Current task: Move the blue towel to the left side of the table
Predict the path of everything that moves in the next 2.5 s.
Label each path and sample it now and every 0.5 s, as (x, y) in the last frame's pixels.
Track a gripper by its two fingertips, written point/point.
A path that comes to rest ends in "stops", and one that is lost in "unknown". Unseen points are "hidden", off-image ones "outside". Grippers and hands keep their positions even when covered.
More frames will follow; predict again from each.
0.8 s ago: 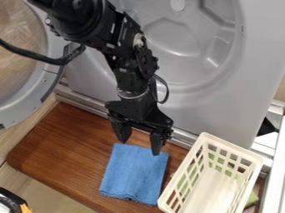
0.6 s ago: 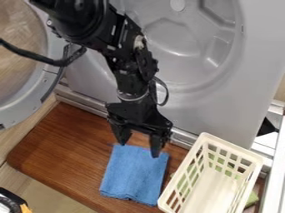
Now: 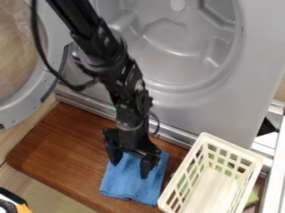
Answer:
blue towel: (134, 174) (133, 173) (121, 167) (104, 156) (82, 144) (83, 145)
black robot gripper: (115, 165)/(143, 179) (116, 173)/(143, 186) (104, 168)/(131, 178) (86, 158)/(113, 166) (64, 145)/(91, 150) (68, 150)/(95, 155)

